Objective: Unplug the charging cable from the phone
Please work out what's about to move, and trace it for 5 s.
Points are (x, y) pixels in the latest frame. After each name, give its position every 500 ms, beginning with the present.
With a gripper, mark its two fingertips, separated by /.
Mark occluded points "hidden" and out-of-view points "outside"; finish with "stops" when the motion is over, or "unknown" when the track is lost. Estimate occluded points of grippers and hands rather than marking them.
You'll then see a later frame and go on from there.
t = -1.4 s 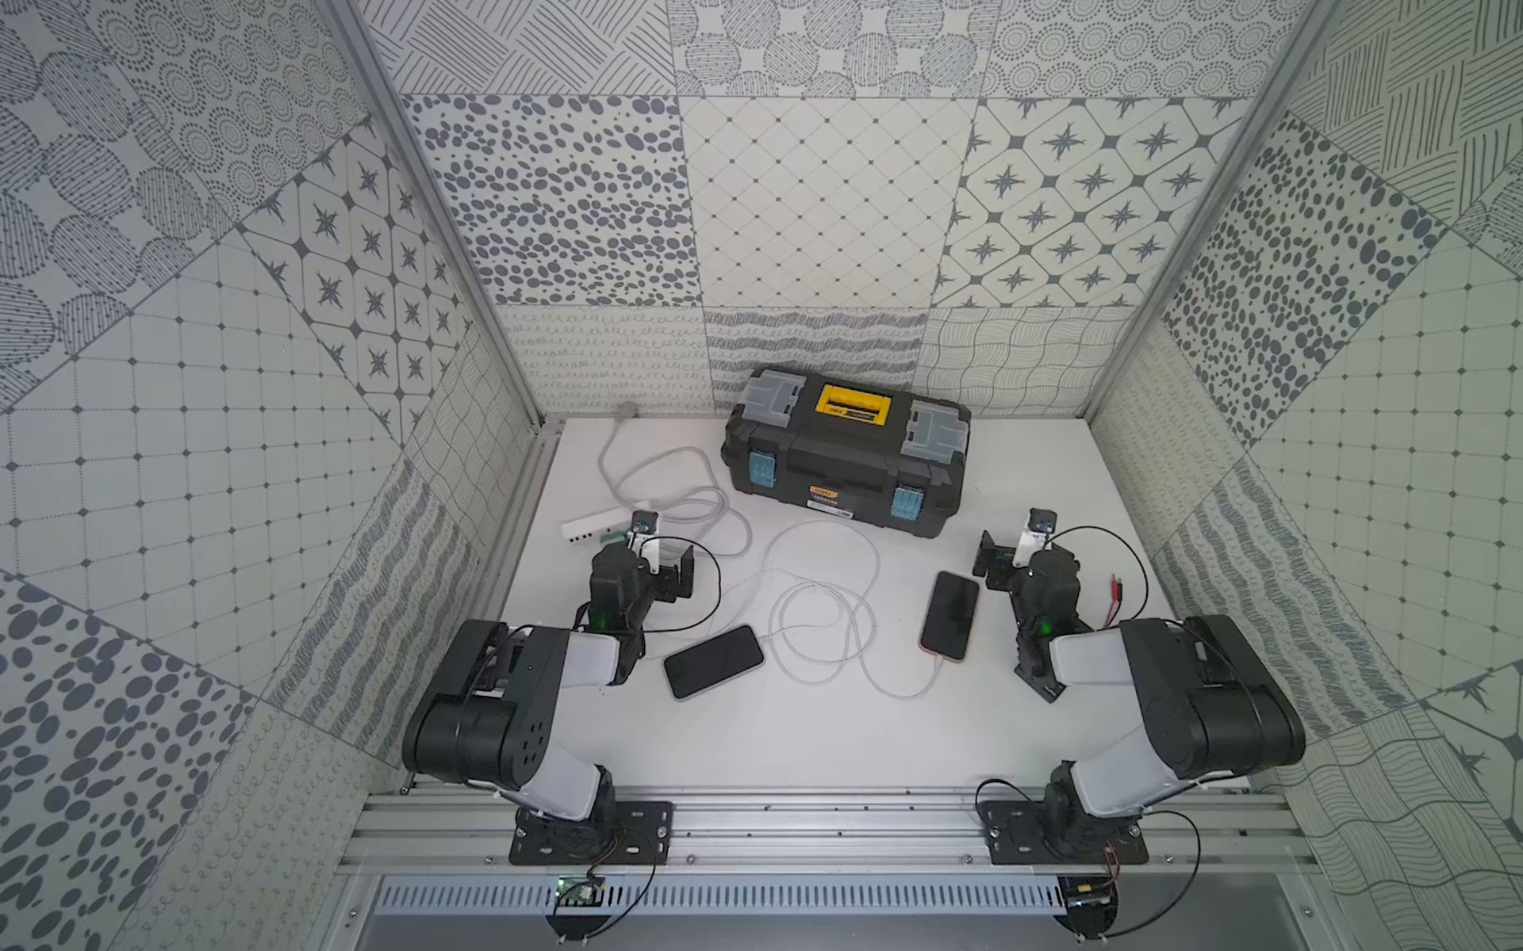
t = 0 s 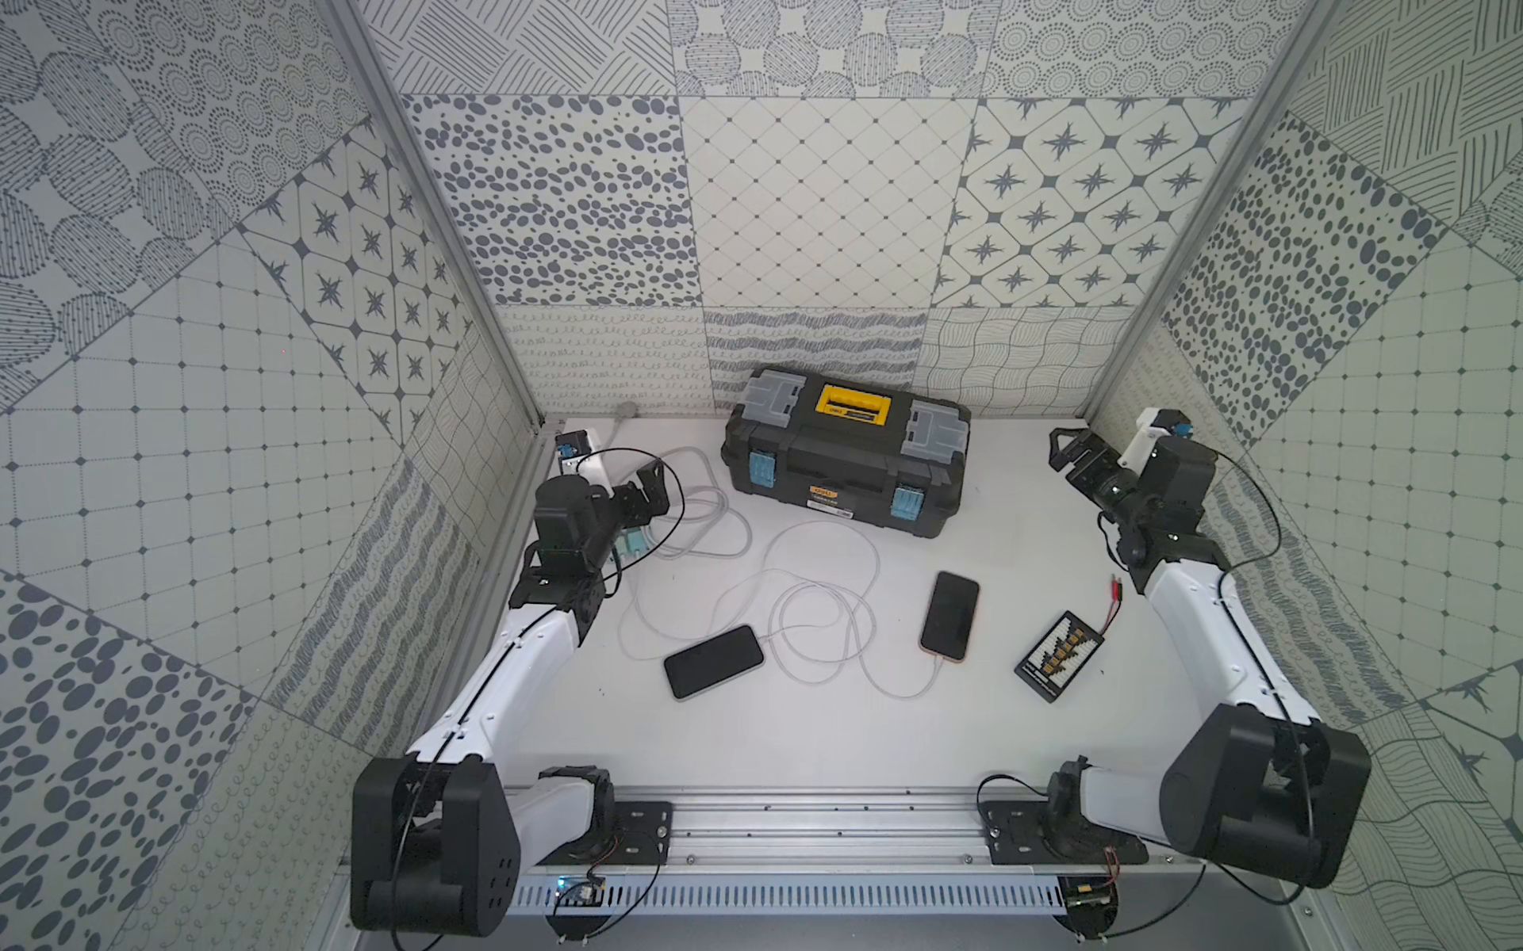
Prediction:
robot's left gripper: (605, 475)/(660, 463) (646, 505)/(693, 486) (678, 542)/(721, 518) (723, 567)/(768, 558) (746, 596)/(796, 598) stops
robot's right gripper: (1049, 432)/(1087, 464) (1031, 486)/(1073, 522) (1028, 505)/(1069, 544) (974, 575)/(1033, 604) (934, 607)/(992, 627) (925, 602)/(981, 622) stops

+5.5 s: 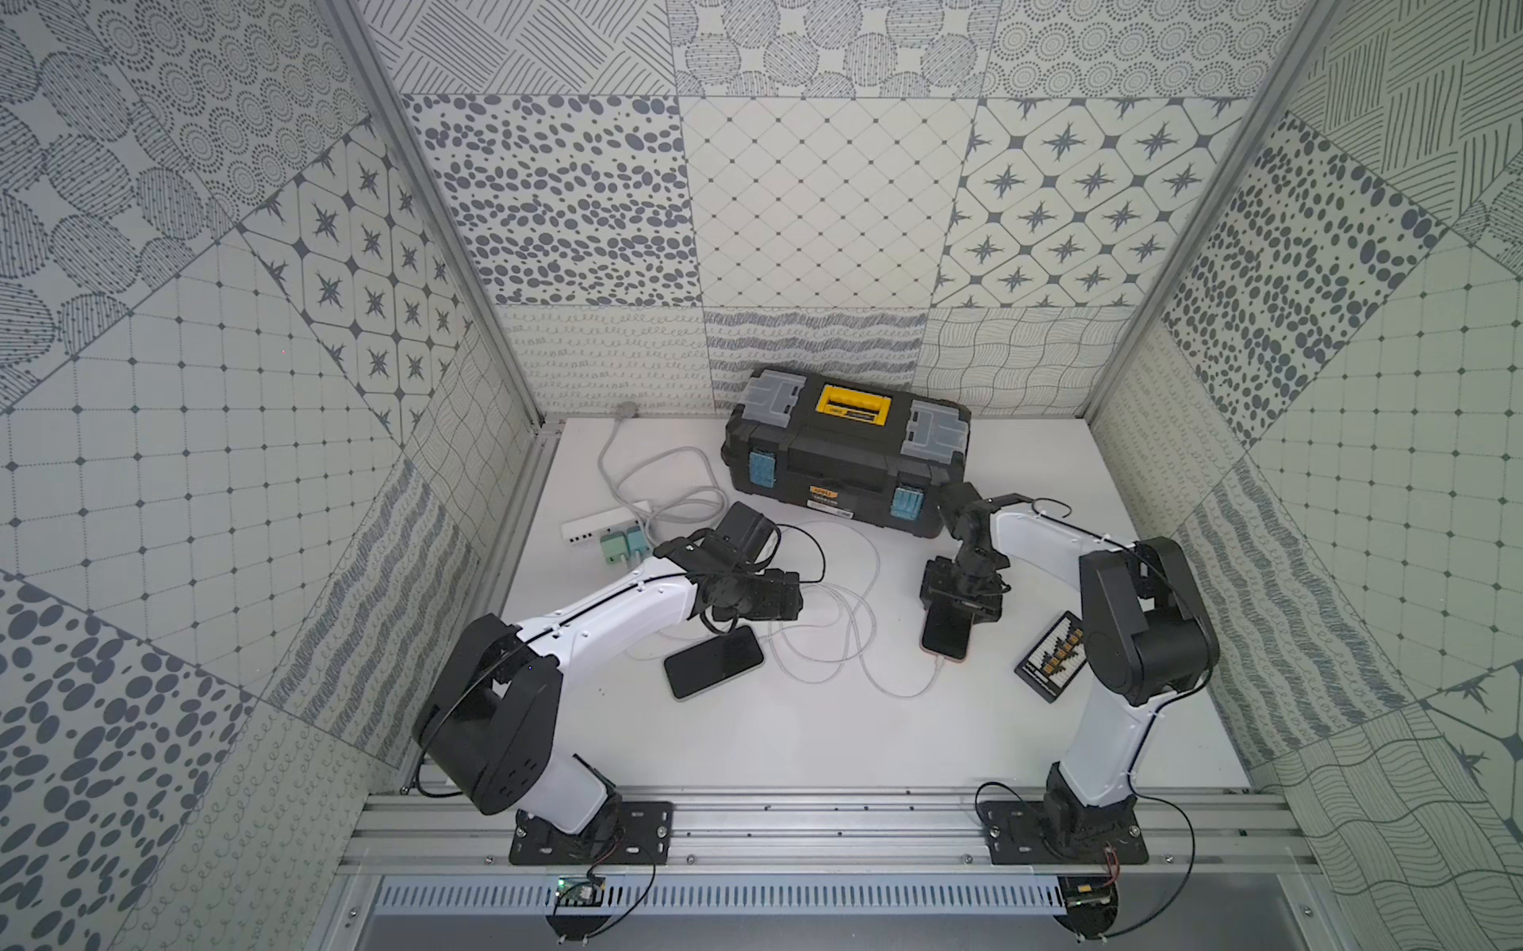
phone with pink case: (949, 613) (952, 616) (966, 599) (977, 569) (985, 548) (989, 537) (992, 529) stops
robot's left gripper: (752, 607)/(801, 605) (754, 603)/(803, 602) (776, 589)/(816, 589) (840, 572)/(873, 578) (900, 570)/(930, 581) (916, 575)/(946, 588) (920, 575)/(948, 588) (932, 575)/(955, 586) (942, 579)/(960, 588) (947, 579)/(959, 584) (955, 578)/(957, 579)
robot's right gripper: (926, 607)/(971, 622) (929, 605)/(973, 620) (944, 582)/(990, 601) (962, 545)/(1008, 569) (968, 528)/(1012, 555) (975, 512)/(1019, 541) (977, 503)/(1020, 534) stops

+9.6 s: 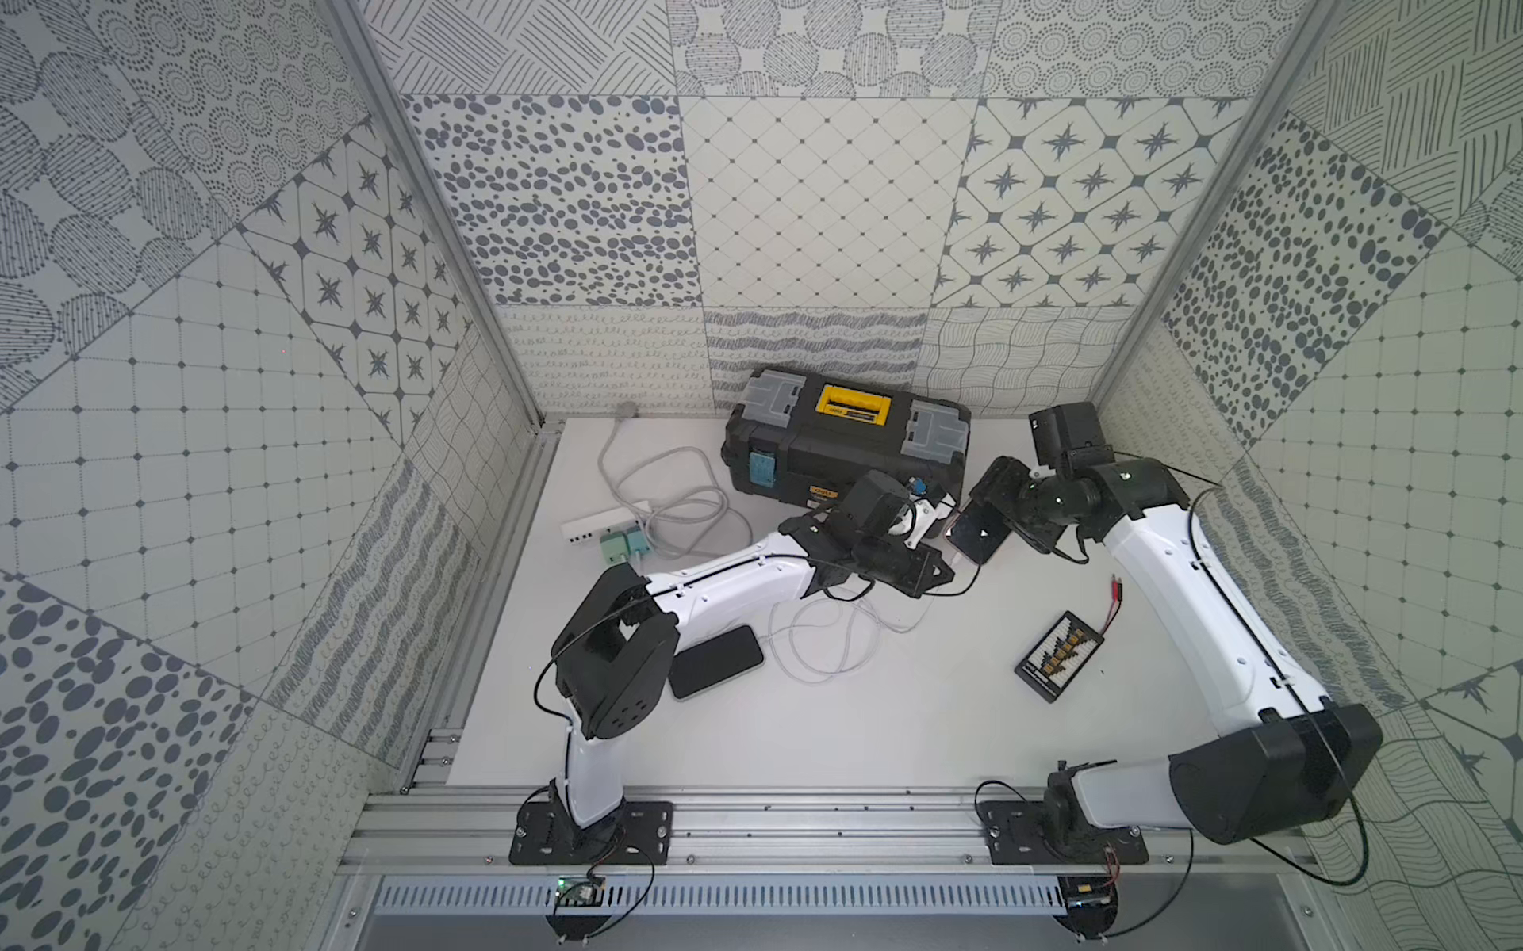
phone with pink case: (988, 518) (997, 516) (1006, 513) (1010, 540) (978, 596) (959, 623) (957, 634) stops
robot's left gripper: (952, 578)/(954, 579) (953, 577)/(955, 577) (947, 582)/(949, 582) (887, 559)/(890, 559) (827, 559)/(829, 559) (807, 563)/(809, 562) (802, 565)/(804, 565) (799, 569)/(814, 565) (792, 573)/(824, 565) (772, 558)/(817, 547) (714, 606)/(763, 578)
robot's right gripper: (975, 491)/(1016, 525) (978, 489)/(1018, 523) (988, 473)/(1027, 509) (992, 516)/(1037, 546) (958, 580)/(1007, 596) (930, 618)/(978, 623) (932, 633)/(980, 635) (932, 637)/(979, 638) (929, 638)/(987, 639) (915, 575)/(974, 578) (905, 550)/(965, 556)

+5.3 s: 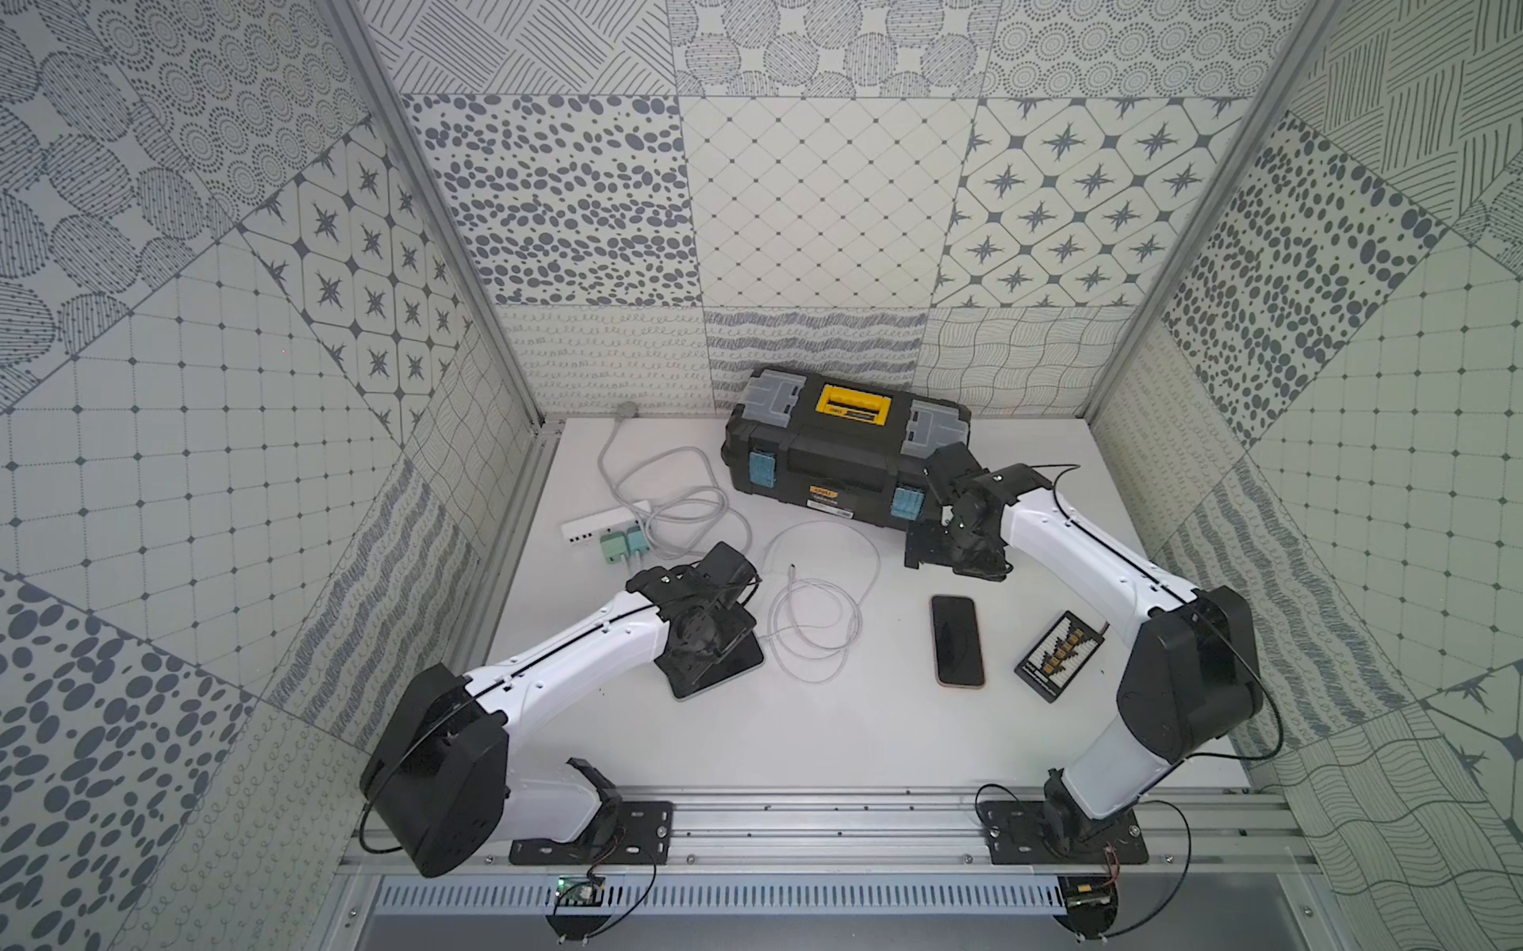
robot's left gripper: (695, 674)/(736, 630) (683, 731)/(714, 672) (693, 710)/(715, 650) (694, 695)/(711, 635) (691, 685)/(703, 625) (691, 681)/(700, 623) (692, 661)/(709, 608) (719, 654)/(744, 601) (726, 657)/(747, 603) (714, 669)/(732, 614) (715, 665)/(732, 611)

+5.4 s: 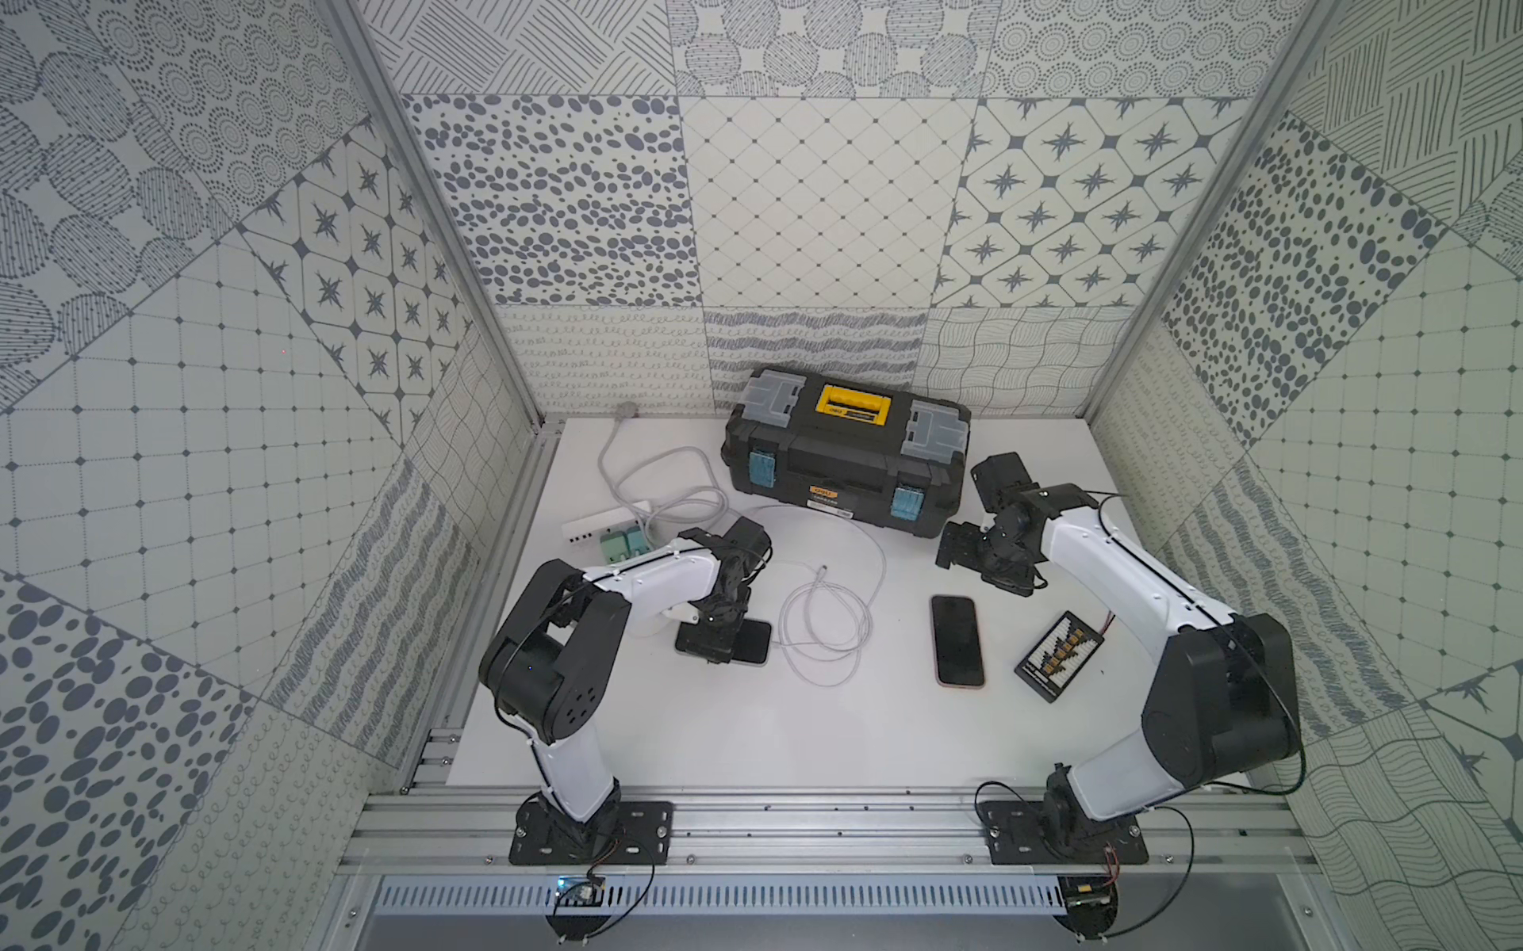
black phone: (723, 637) (723, 623) (715, 609) (704, 595) (705, 588) (709, 582) stops
robot's left gripper: (716, 660)/(729, 620) (714, 649)/(730, 608) (701, 631)/(721, 589) (689, 613)/(711, 572) (687, 601)/(711, 561) (692, 597)/(718, 558) stops
robot's right gripper: (942, 562)/(997, 583) (940, 561)/(995, 582) (921, 568)/(975, 584) (855, 578)/(905, 579) (793, 604)/(832, 596) (763, 607)/(790, 601) (758, 610)/(777, 606) (761, 611)/(768, 609) stops

